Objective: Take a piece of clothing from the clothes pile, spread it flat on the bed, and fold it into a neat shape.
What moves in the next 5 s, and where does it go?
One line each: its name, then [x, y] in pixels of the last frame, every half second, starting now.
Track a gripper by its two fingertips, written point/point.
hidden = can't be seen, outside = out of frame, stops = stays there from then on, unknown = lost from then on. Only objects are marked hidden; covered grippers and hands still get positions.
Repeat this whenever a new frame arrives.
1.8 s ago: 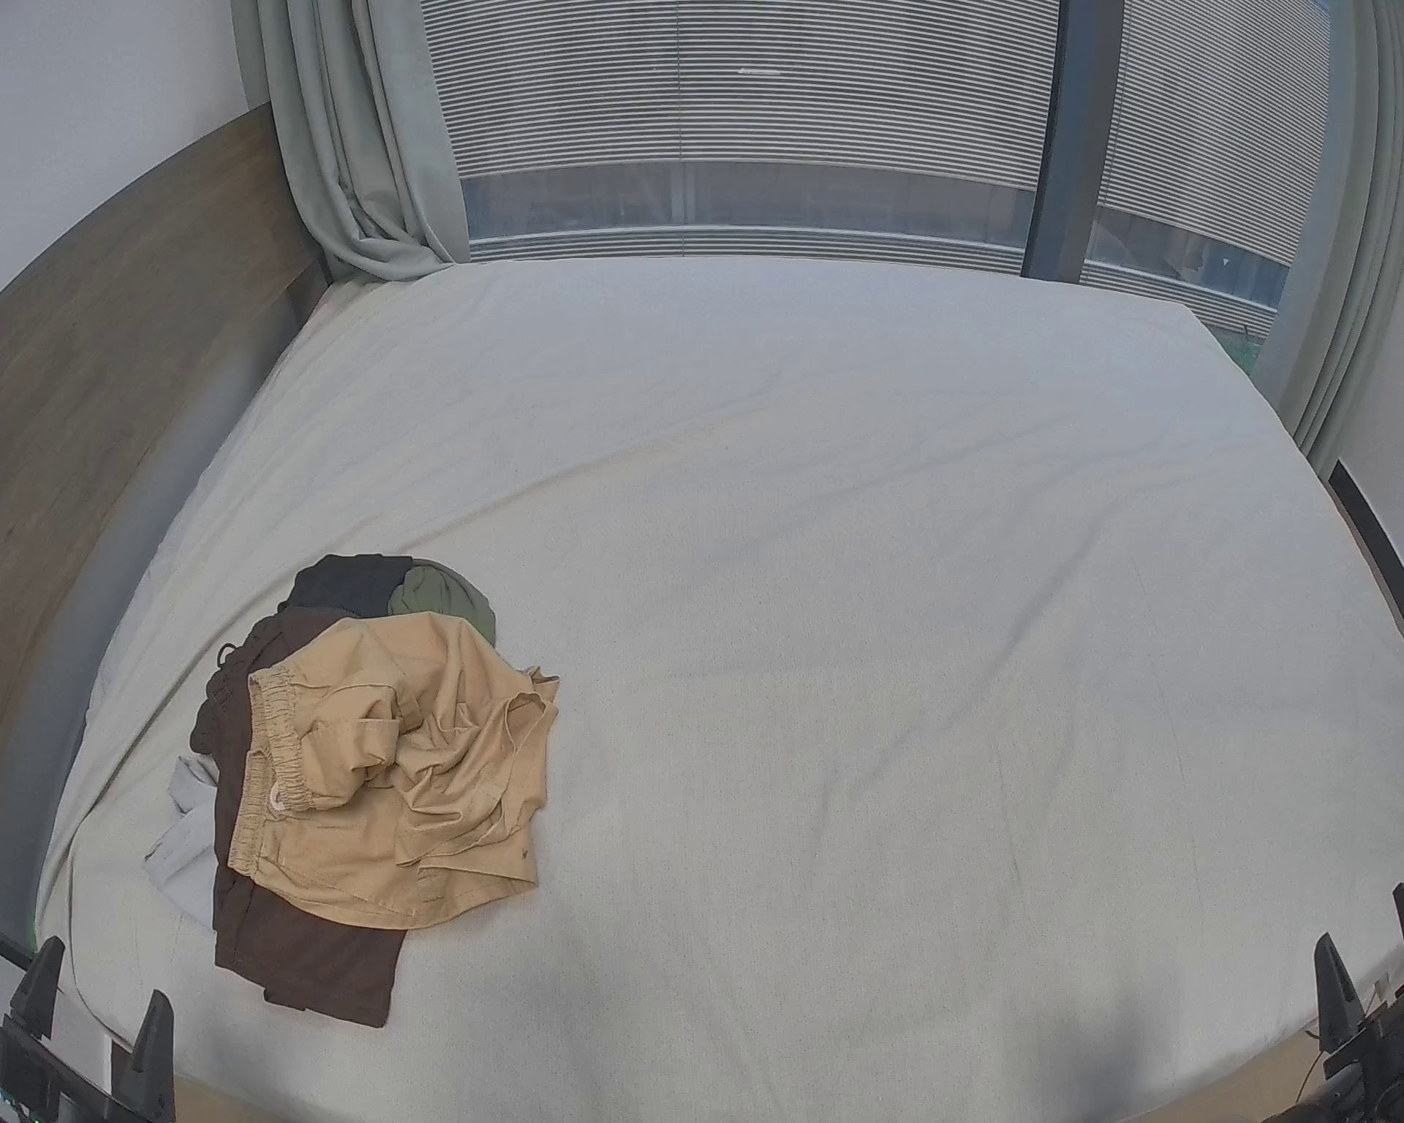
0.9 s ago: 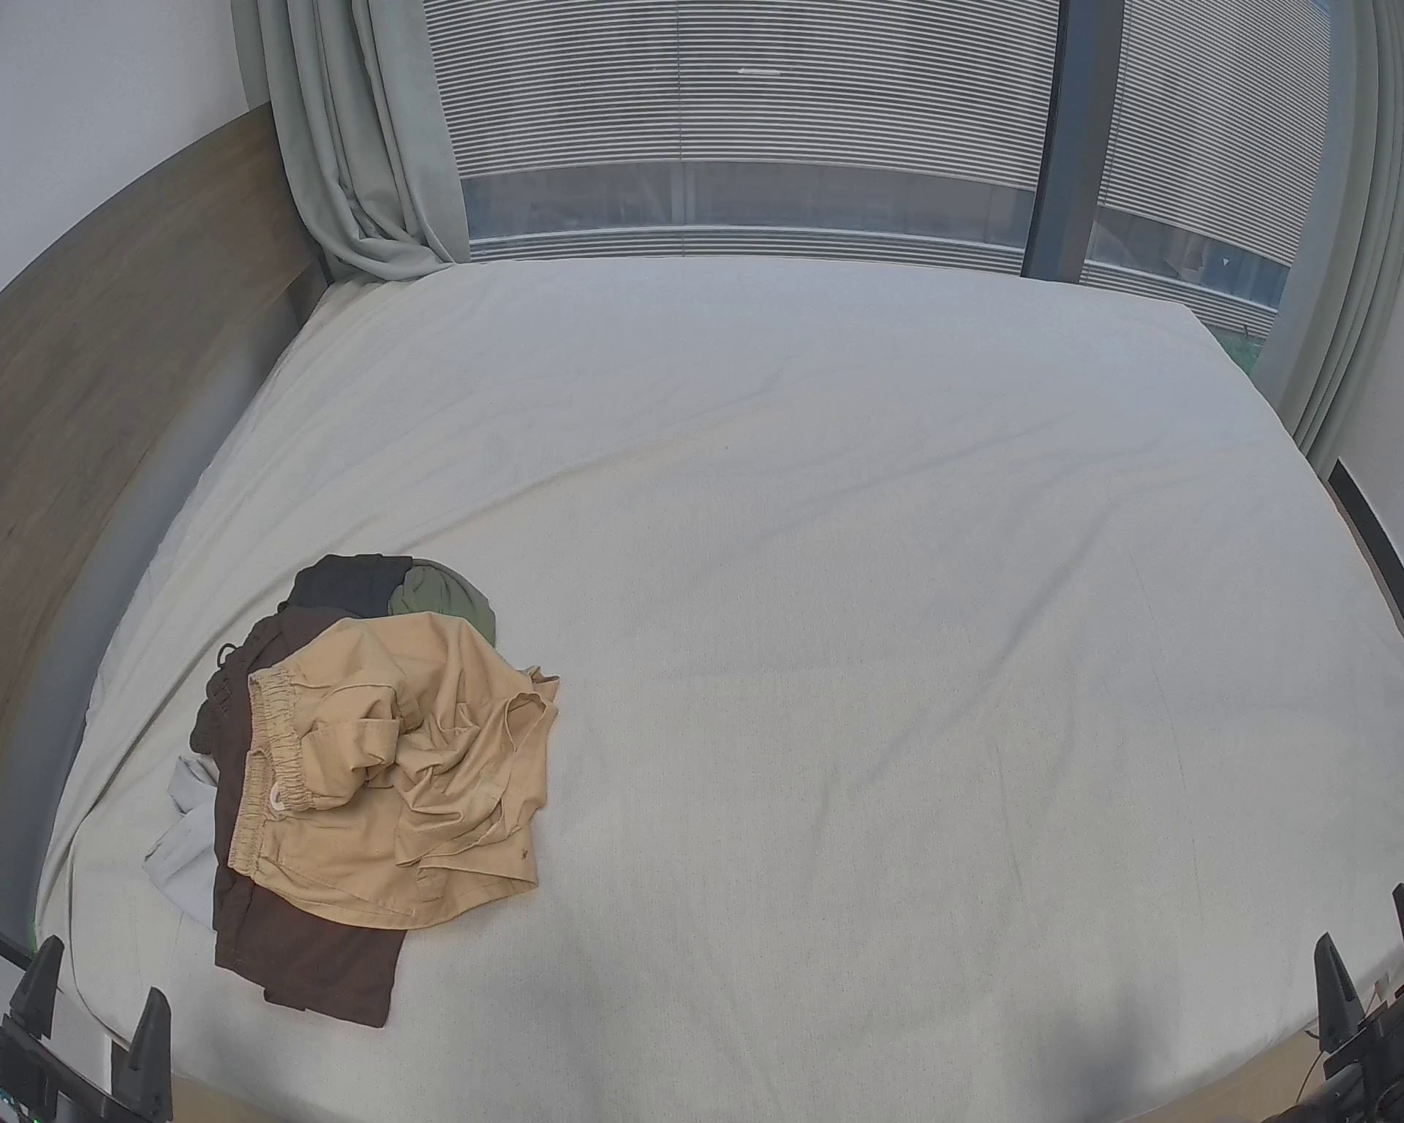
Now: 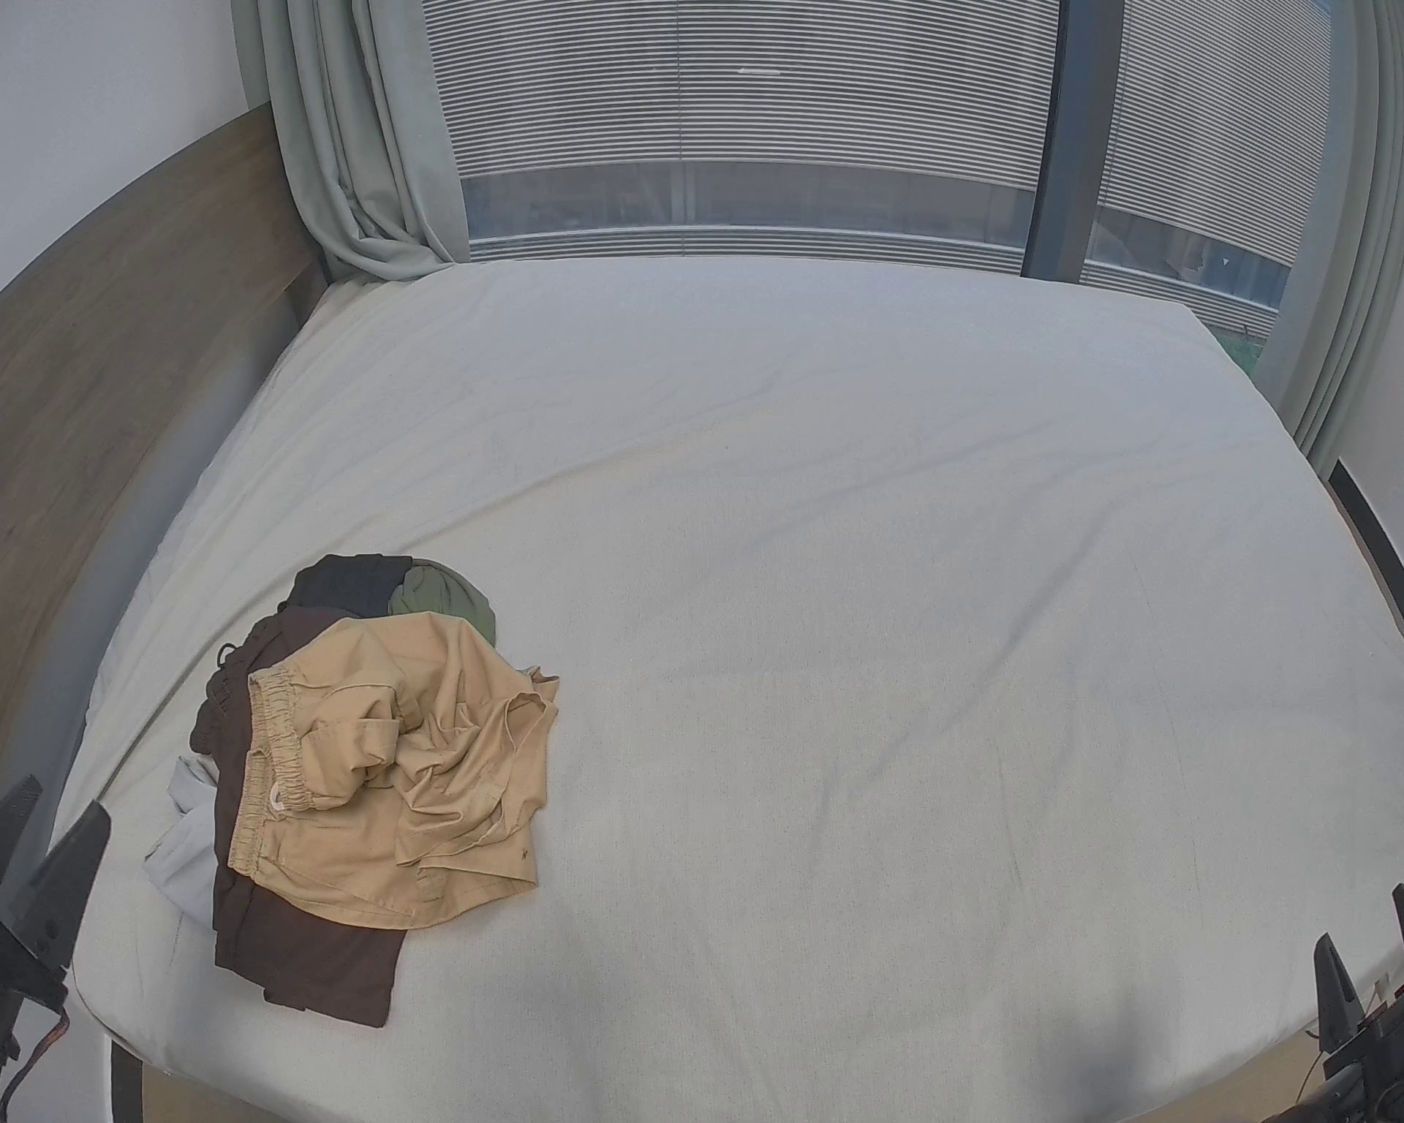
robot's left gripper: [35, 778]/[97, 808] [121, 780]/[190, 779] [158, 739]/[224, 718] [196, 739]/[260, 712] [224, 745]/[287, 720] [239, 742]/[300, 722] [282, 736]/[339, 710] [312, 730]/[360, 697] [318, 724]/[366, 693] [337, 720]/[386, 696] [361, 727]/[366, 724]

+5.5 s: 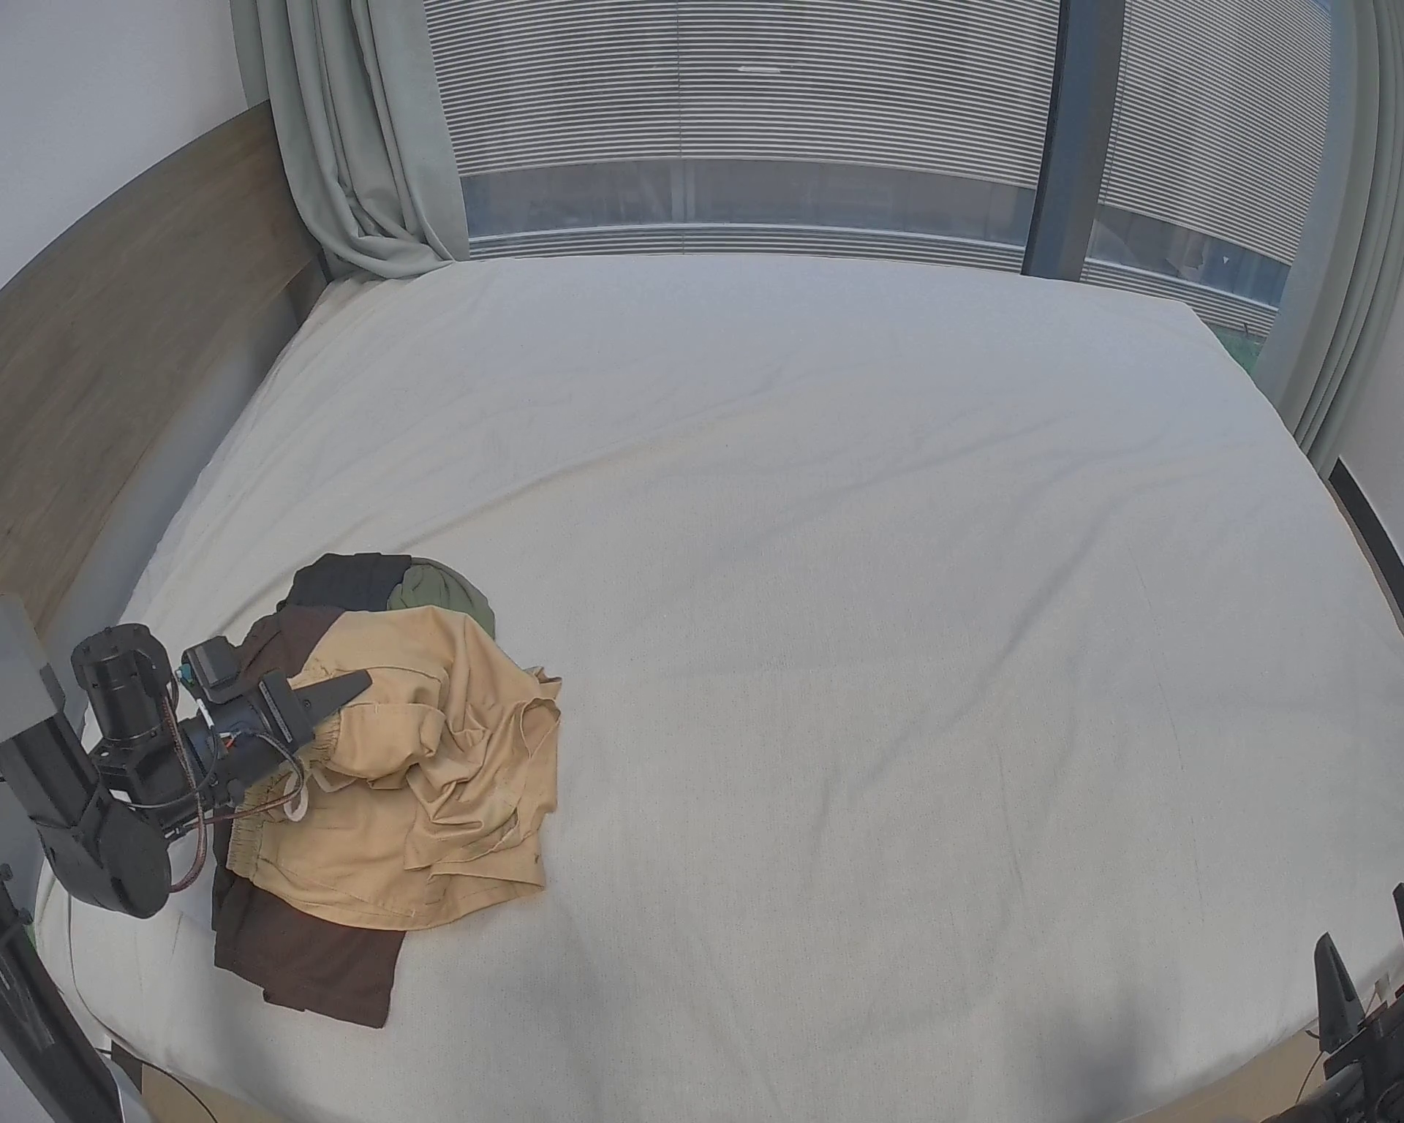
tan drawstring shorts: [399, 772] [406, 772] [453, 763] [524, 746] [590, 733] [680, 750] [735, 755] [868, 745] [929, 741] [856, 752] [759, 785]
robot's left gripper: [362, 679]/[364, 677] [349, 662]/[351, 659] [406, 630]/[408, 624] [415, 516]/[415, 509] [524, 444]/[524, 434] [692, 452]/[695, 442] [834, 454]/[838, 445] [1003, 415]/[1007, 404] [1094, 316]/[1095, 301] [876, 490]/[877, 479] [731, 519]/[732, 510]

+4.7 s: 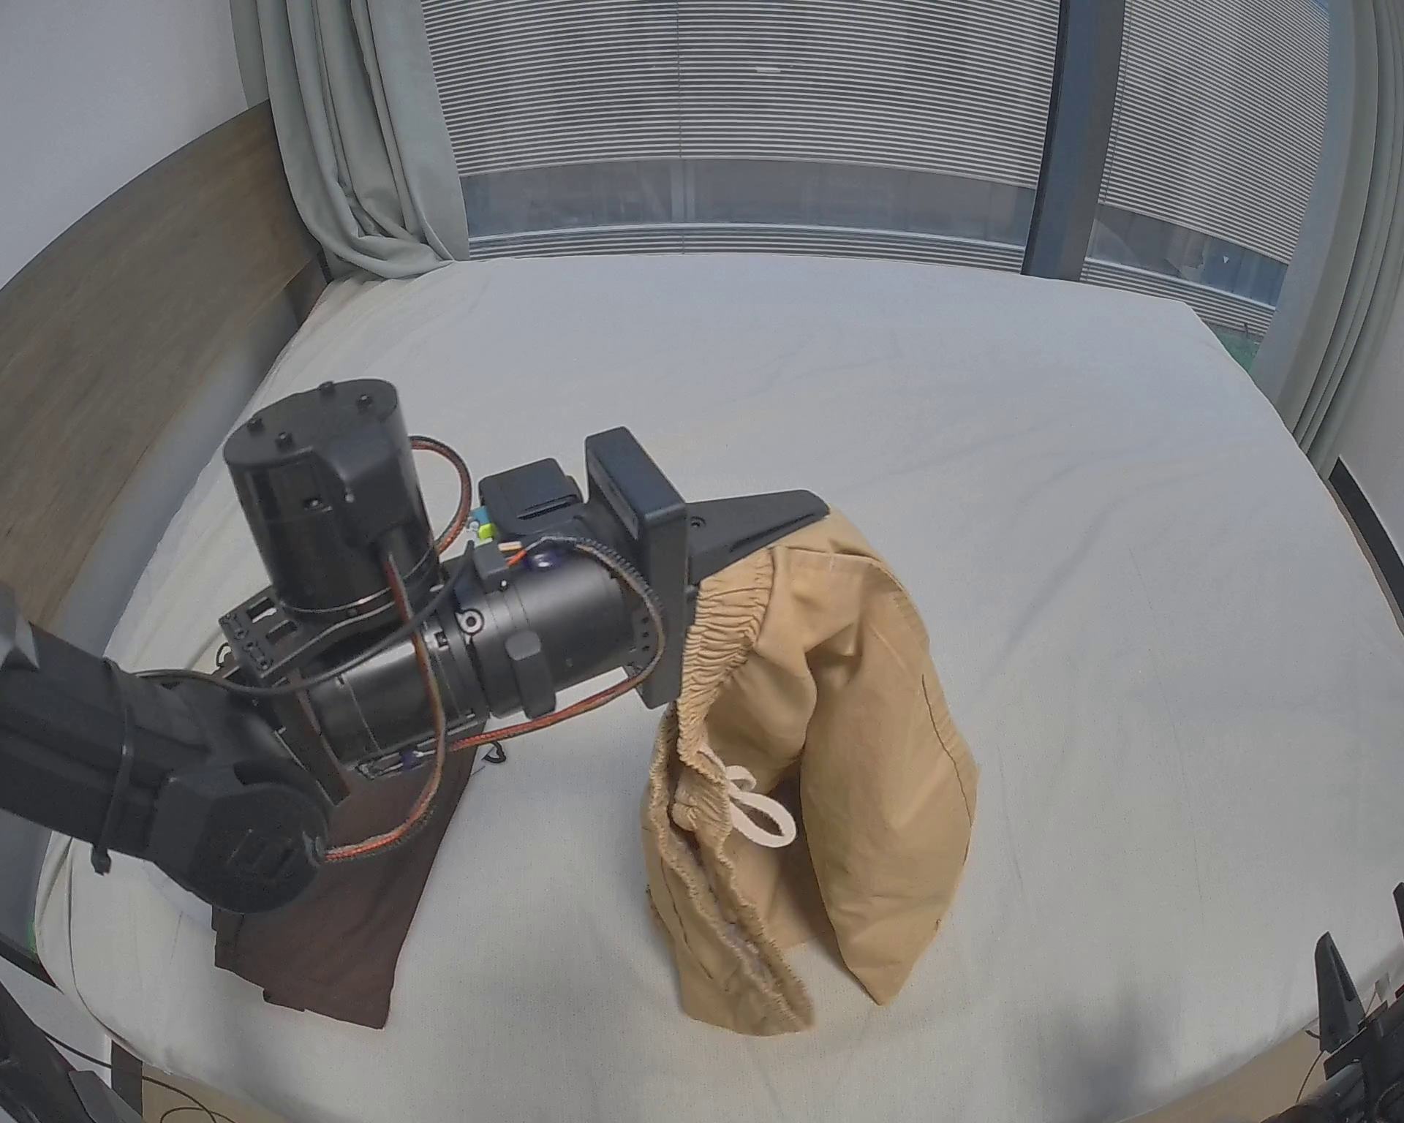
tan drawstring shorts: [803, 759] [736, 801] [695, 830] [679, 843] [663, 855] [663, 853] [663, 855] [658, 844] stops
robot's left gripper: [818, 512]/[820, 502] [675, 526]/[676, 518] [579, 609]/[581, 604] [488, 639]/[489, 636] [480, 698]/[483, 696] [479, 690]/[482, 687] [484, 691]/[487, 690] [480, 662]/[483, 660] stops
robot's right gripper: [1330, 930]/[1401, 883] [1330, 930]/[1401, 884] [1330, 930]/[1401, 884] [1330, 930]/[1401, 883] [1330, 930]/[1401, 883] [1331, 928]/[1403, 880] [1400, 820]/outside [1242, 716]/[1278, 697] [1103, 773]/[1145, 760] [1024, 761]/[1071, 757] [947, 782]/[995, 795]

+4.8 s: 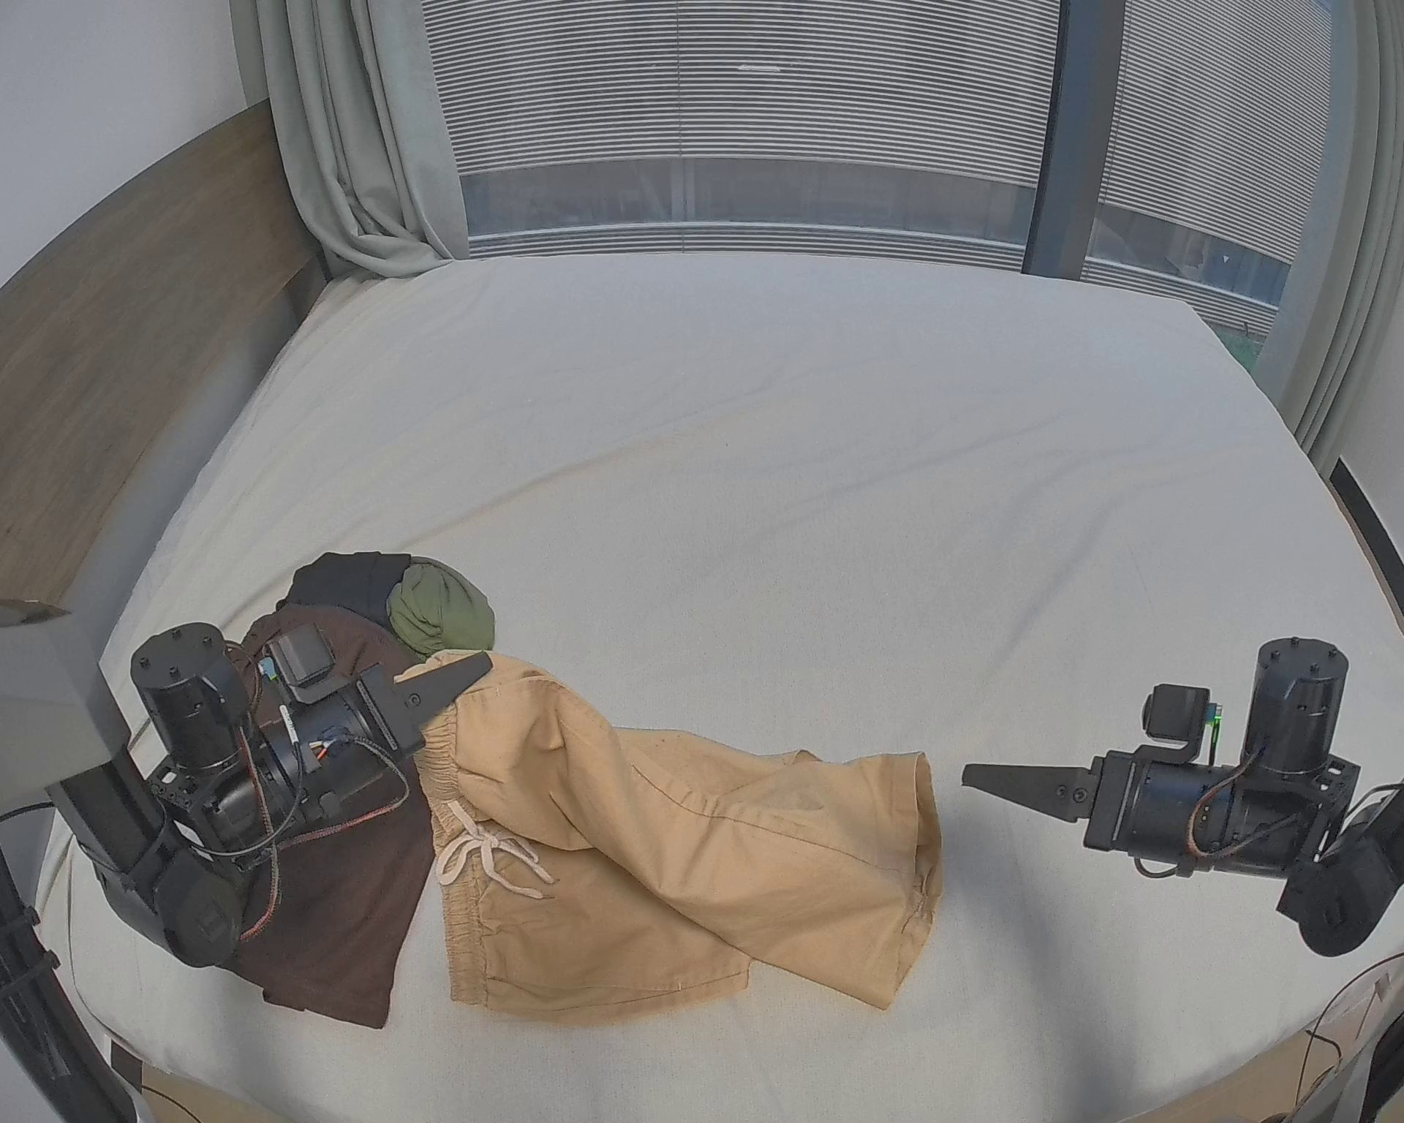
robot's right gripper: [972, 766]/[1019, 776] [913, 808]/[961, 820] [878, 866]/[931, 878] [862, 853]/[917, 868] [852, 852]/[906, 870] [857, 853]/[901, 877] [867, 842]/[905, 863] [846, 856]/[888, 870] [888, 848]/[890, 849] [946, 812]/[947, 813] [891, 839]/[908, 849]

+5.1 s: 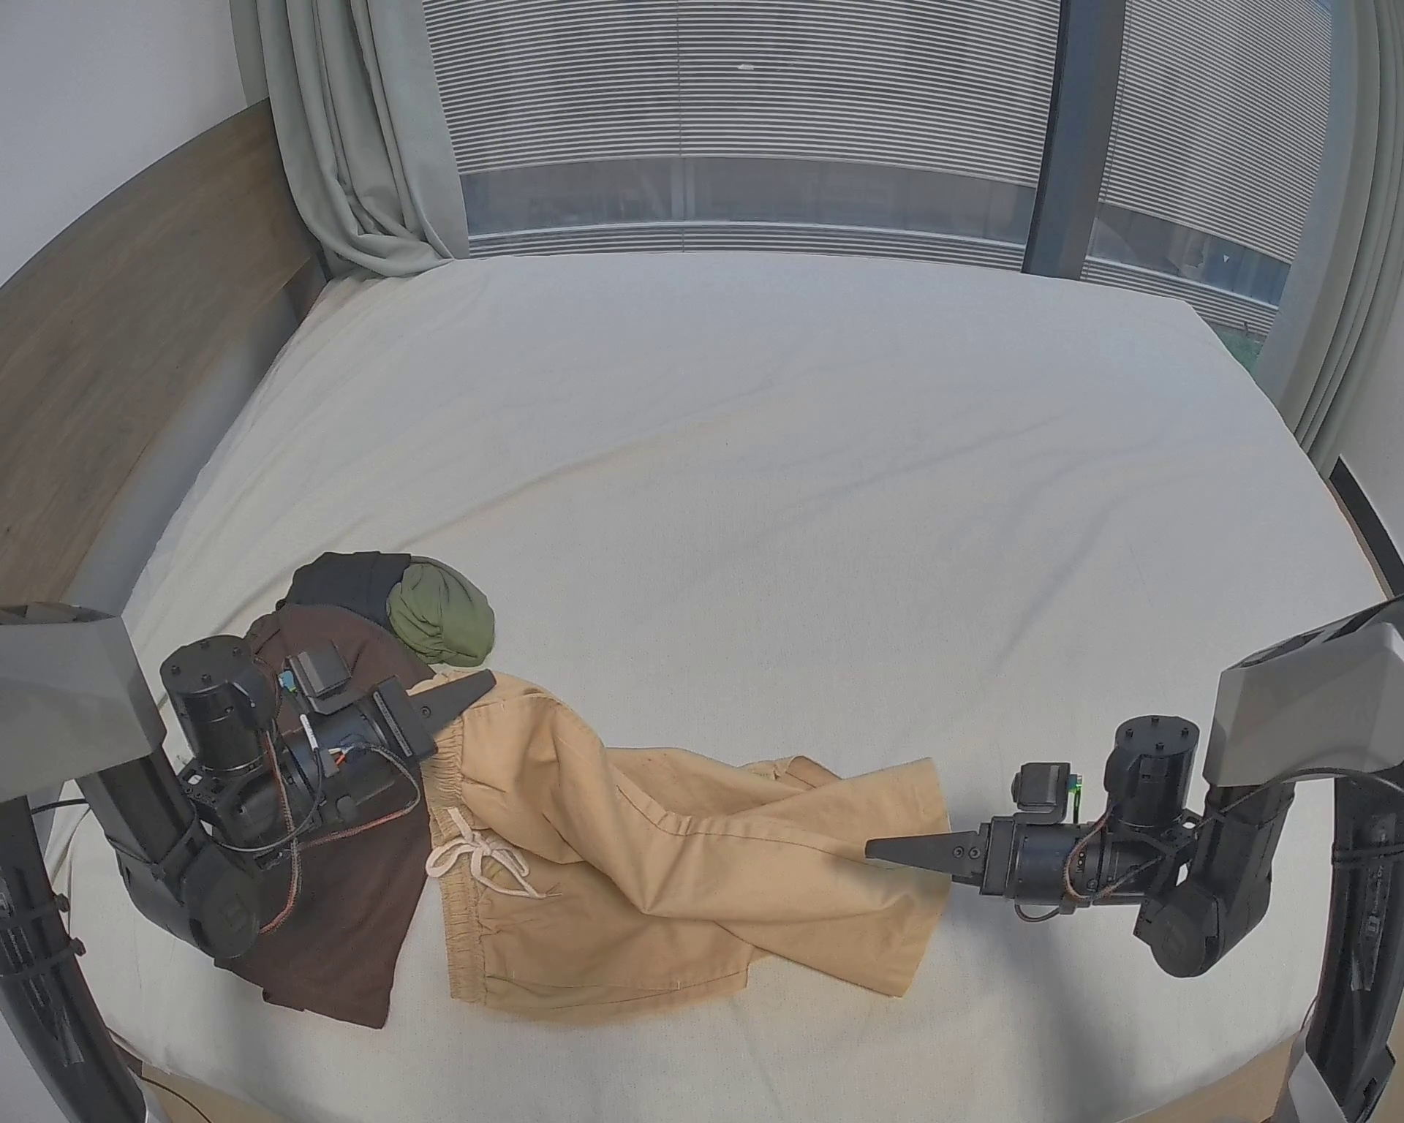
tan drawstring shorts: [660, 853] [660, 853] [660, 851] [665, 842] [673, 833] [689, 821] [706, 809] [713, 792] [720, 774] [720, 763] [718, 742]
robot's left gripper: [486, 678]/[489, 676] [486, 677]/[489, 675] [485, 673]/[489, 671] [489, 665]/[492, 663] [503, 635]/[507, 634] [507, 643]/[511, 644] [498, 633]/[502, 634] [482, 627]/[486, 628] [471, 627]/[474, 628] [468, 619]/[472, 620] [470, 563]/[473, 563]
robot's right gripper: [872, 843]/[898, 855] [855, 847]/[885, 858] [859, 856]/[870, 860] [878, 844]/[879, 844] [932, 773]/[934, 773] [974, 717]/[975, 717] [1011, 676]/[1012, 676] [1041, 644]/[1041, 645] [1059, 625]/[1059, 626] [1064, 617]/[1064, 618] [1046, 573]/[1047, 574]

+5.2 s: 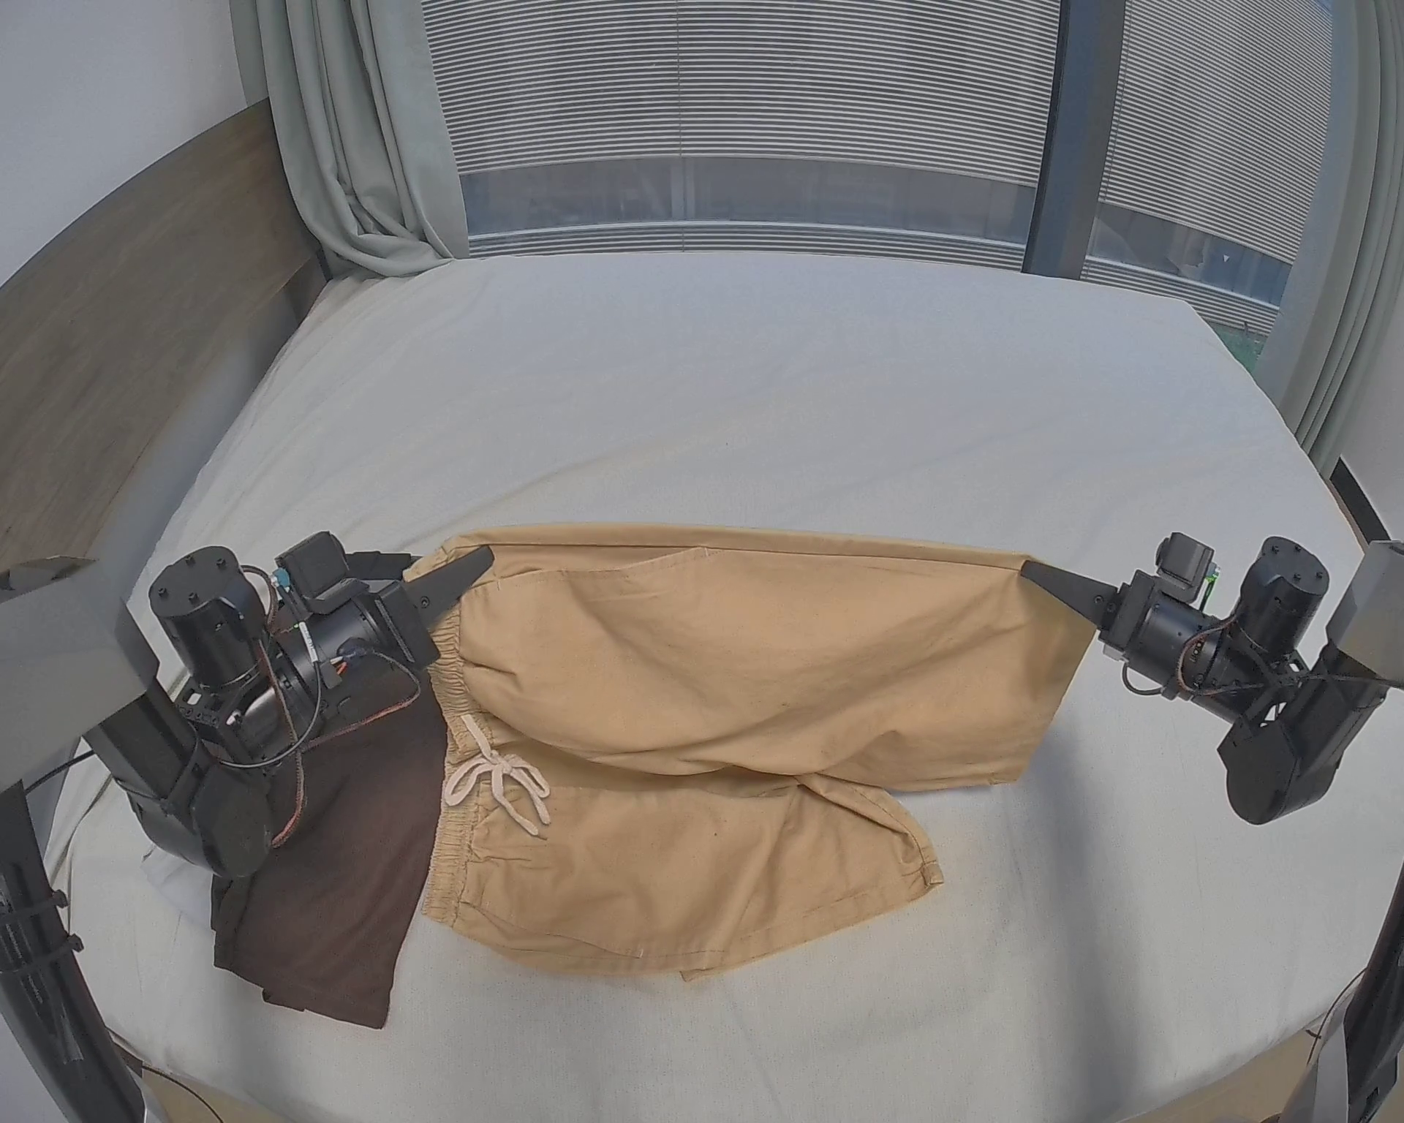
tan drawstring shorts: [717, 730] [714, 727] [707, 723] [699, 736] [693, 759] [693, 766] stops
robot's left gripper: [478, 552]/[481, 551] [492, 543]/[495, 542] [501, 521]/[504, 520] [490, 537]/[529, 517] [473, 570]/[518, 533] [424, 602]/[470, 556] [415, 657]/[471, 642] [431, 682]/[489, 672] [438, 691]/[499, 684] stops
robot's right gripper: [1032, 563]/[1032, 564] [1005, 538]/[1006, 539] [982, 539]/[983, 540] [968, 532]/[979, 546] [959, 609]/[983, 627] [956, 739]/[991, 735] [943, 823]/[983, 806] [918, 859]/[962, 843] [895, 878]/[942, 861] [914, 870]/[917, 869] [966, 801]/[968, 801]

